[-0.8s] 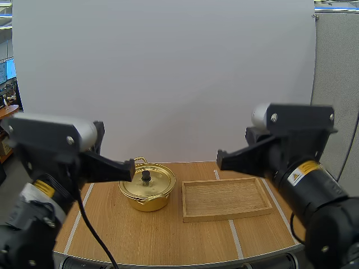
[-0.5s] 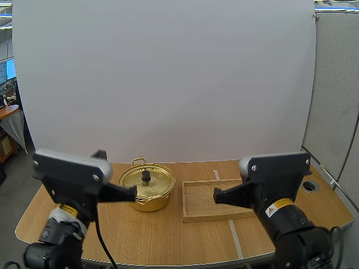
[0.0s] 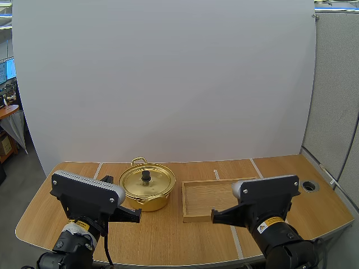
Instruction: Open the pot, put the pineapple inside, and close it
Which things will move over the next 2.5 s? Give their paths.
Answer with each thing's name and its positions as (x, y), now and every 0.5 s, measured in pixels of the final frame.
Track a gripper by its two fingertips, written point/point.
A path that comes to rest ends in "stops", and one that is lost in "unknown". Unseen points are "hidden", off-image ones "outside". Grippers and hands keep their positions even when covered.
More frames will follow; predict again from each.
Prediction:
robot's left gripper: (111, 172)/(111, 172) (111, 190)/(111, 190) (108, 193)/(108, 193) stops
robot's right gripper: (242, 188)/(242, 188) (240, 200)/(240, 200) stops

